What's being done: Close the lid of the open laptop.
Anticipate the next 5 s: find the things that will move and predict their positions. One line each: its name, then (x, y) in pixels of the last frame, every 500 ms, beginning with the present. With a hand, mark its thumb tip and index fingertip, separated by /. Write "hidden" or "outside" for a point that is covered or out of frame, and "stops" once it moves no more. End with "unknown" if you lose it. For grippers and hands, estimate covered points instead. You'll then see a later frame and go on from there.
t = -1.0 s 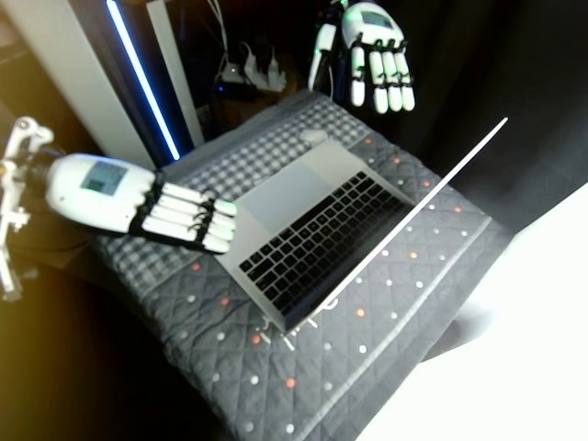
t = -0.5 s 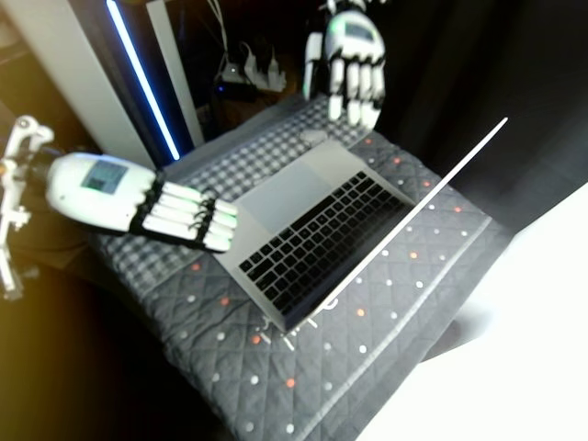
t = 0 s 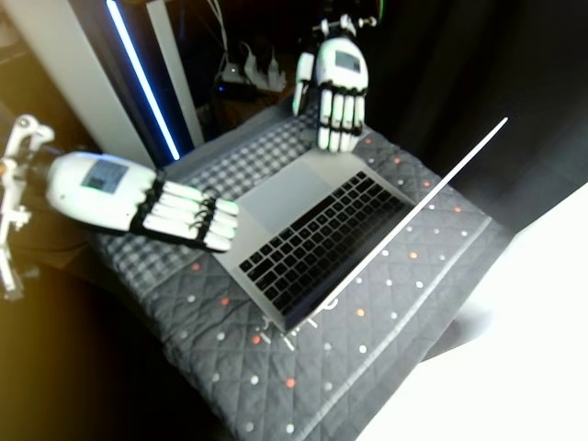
silver laptop: (314, 230) (314, 230) (314, 230) (314, 230) (315, 228) (320, 217) (317, 214) (309, 215) (301, 216) (297, 218) (297, 222)
left robot hand: (186, 200)/(237, 209) (204, 178)/(264, 176) (269, 153)/(343, 147) (312, 152)/(404, 149) (317, 176)/(418, 186) (294, 158)/(360, 175) (275, 156)/(321, 173) (257, 164)/(295, 176) (240, 171)/(269, 179) (232, 176)/(257, 183) (230, 179)/(255, 188)
right robot hand: (296, 114)/(323, 148) (295, 115)/(322, 150) (295, 117)/(322, 150) (294, 119)/(322, 150) (292, 120)/(322, 149) (293, 119)/(322, 146) (305, 110)/(331, 132) (324, 95)/(345, 109) (343, 80)/(358, 87) (353, 75)/(365, 77) (355, 75)/(368, 76)

